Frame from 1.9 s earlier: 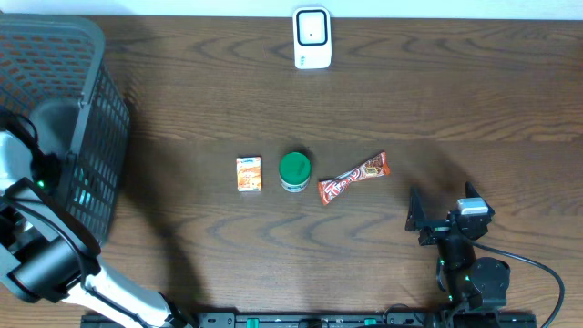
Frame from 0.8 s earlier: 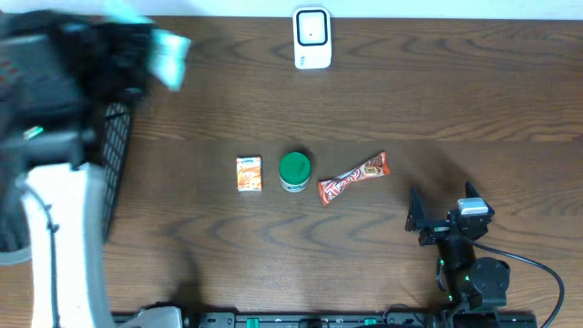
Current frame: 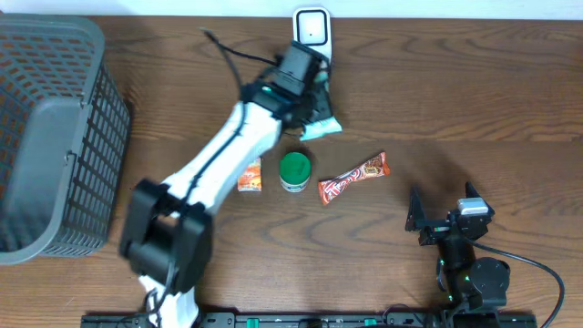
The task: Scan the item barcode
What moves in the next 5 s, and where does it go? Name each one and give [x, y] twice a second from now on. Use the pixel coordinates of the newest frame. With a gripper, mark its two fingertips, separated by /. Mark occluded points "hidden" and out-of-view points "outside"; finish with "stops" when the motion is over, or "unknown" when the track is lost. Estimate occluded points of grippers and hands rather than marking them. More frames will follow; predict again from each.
teal packet: [319, 108] [337, 137] [347, 148] [360, 157] [364, 155] [365, 154] [362, 152] [366, 152] [368, 153] [370, 146] [380, 120]
robot's left gripper: [308, 113]/[325, 106] [325, 141]/[343, 138] [334, 148]/[352, 145] [360, 167]/[377, 162] [377, 180]/[393, 171] [358, 157]/[370, 142] [362, 159]/[373, 143] [367, 162]/[378, 144] [369, 163]/[379, 144] [373, 157]/[379, 145] [385, 128]/[391, 116]
robot's right gripper: [413, 187]/[462, 182] [413, 187]/[462, 182] [416, 187]/[467, 182] [417, 186]/[468, 182] [417, 185]/[467, 183] [420, 185]/[446, 203] [394, 184]/[411, 185] [374, 208]/[394, 192] [387, 204]/[416, 207] [402, 198]/[435, 208] [405, 197]/[438, 208]

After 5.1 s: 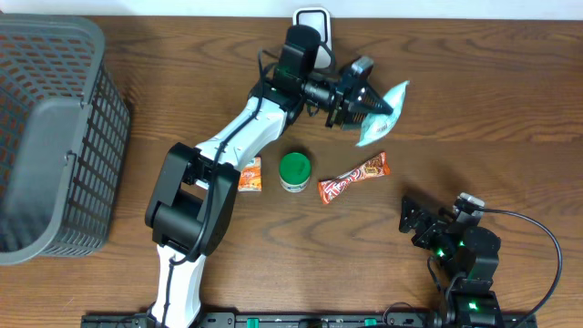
teal packet: [383, 115] [387, 102] [388, 104] [363, 98] [332, 73] [322, 80] [313, 87] [311, 90] hidden hidden [321, 128]
robot's left gripper: [388, 118]/[393, 108] [392, 108]/[396, 101] [392, 96]/[396, 88] [357, 135]/[367, 130] [310, 62]/[327, 59] [291, 40]/[304, 38] [285, 75]/[316, 76] [282, 78]/[317, 79] [287, 95]/[318, 97] [292, 97]/[304, 98] [300, 130]/[324, 132]

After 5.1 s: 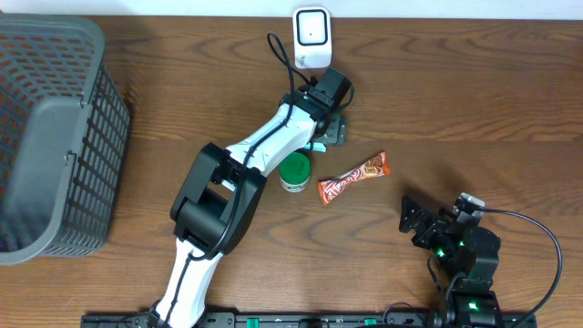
teal packet: [321, 128] [318, 121] [315, 114] [304, 102] [301, 97] [300, 76] [296, 44] [290, 16] [281, 9] hidden [297, 13]
robot's left gripper: [298, 128]/[333, 131] [299, 129]/[332, 131] [316, 151]/[328, 151] [305, 111]/[312, 102] [308, 101]/[309, 95] [308, 102]/[309, 94] [284, 72]/[287, 67] [289, 13]/[295, 9] [277, 25]/[282, 22] [288, 12]/[293, 9] [297, 23]/[301, 20]

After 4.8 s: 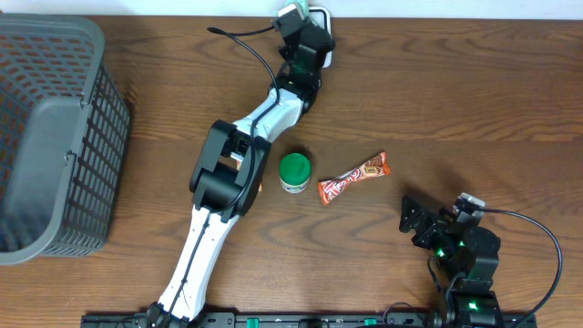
teal packet: [297, 11] [297, 15] [296, 19] [296, 23] [334, 86] [374, 123] [384, 136] [385, 146] stops
robot's left gripper: [298, 24]/[303, 21] [297, 24]/[301, 20] [307, 31]/[311, 26] [294, 47]/[298, 43] [325, 93]/[332, 91] [370, 121]/[377, 122] [371, 145]/[394, 149] [364, 128]/[407, 134] [237, 18]/[288, 2] [180, 47]/[226, 23] [177, 51]/[224, 28]
robot's right gripper: [406, 197]/[439, 208] [406, 197]/[439, 208] [406, 197]/[439, 208] [406, 197]/[439, 208] [405, 199]/[441, 207] [414, 174]/[449, 180] [453, 161]/[488, 178] [450, 169]/[484, 188] [415, 166]/[449, 181] [382, 139]/[425, 128] [362, 143]/[399, 131]

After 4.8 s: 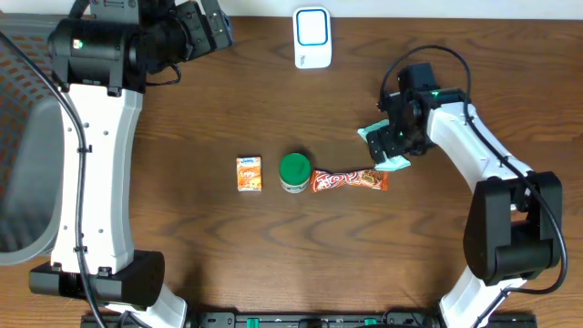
teal packet: [383, 147] [384, 147] [384, 148] [385, 148] [407, 150] [488, 165] [517, 187] [547, 210] [570, 228] [570, 228] [562, 224]
robot's left gripper: [177, 50]/[224, 27] [176, 54]/[224, 31] [176, 61]/[224, 41] [80, 14]/outside outside/[32, 38] outside/[57, 47] outside/[70, 37] outside/[69, 36] outside/[69, 36] outside/[69, 36] outside/[78, 30]
robot's right gripper: [372, 153]/[409, 141] [359, 143]/[392, 131] [371, 139]/[397, 131] [375, 148]/[396, 144] [390, 153]/[398, 152] [508, 166]/[518, 169] [570, 200]/outside outside outside outside [574, 211]/[575, 213]

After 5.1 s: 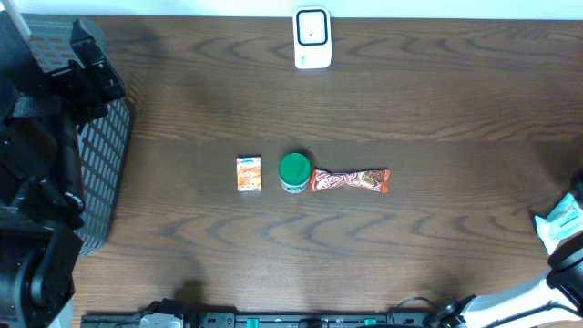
red candy bar: [350, 179] [350, 179] [350, 179] [350, 180] [349, 183] [346, 187] [395, 157] hidden [379, 168] stops
robot's right gripper: [574, 185]/[578, 191] [415, 110]/[448, 113] [350, 151]/[376, 134] [357, 187]/[376, 173] [356, 190]/[371, 180] [354, 200]/[354, 200] [402, 164]/[402, 164] [428, 137]/[428, 137] [381, 178]/[381, 178] [331, 169]/[370, 151] [353, 140]/[388, 141]

